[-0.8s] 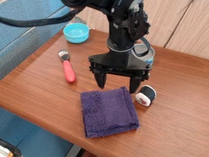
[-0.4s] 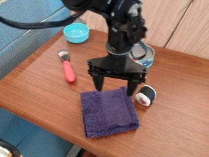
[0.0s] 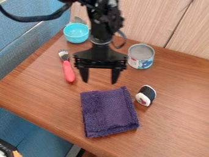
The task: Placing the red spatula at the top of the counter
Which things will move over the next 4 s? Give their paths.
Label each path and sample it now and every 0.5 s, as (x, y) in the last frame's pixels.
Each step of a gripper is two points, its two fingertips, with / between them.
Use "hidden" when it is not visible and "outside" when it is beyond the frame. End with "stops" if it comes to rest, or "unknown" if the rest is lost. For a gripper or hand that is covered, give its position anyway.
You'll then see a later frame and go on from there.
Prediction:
red-handled fork spatula: (67, 66) (68, 65) (69, 65) (71, 65) (80, 59) (92, 52) (108, 47) (118, 49) (118, 53)
black robot gripper: (86, 83)/(114, 84) (81, 81)/(104, 81) (76, 80)/(94, 78) (71, 78)/(84, 75) (78, 72)/(90, 70) (87, 65)/(101, 65) (101, 59)/(113, 61) (110, 60)/(121, 63) (109, 63)/(122, 67)

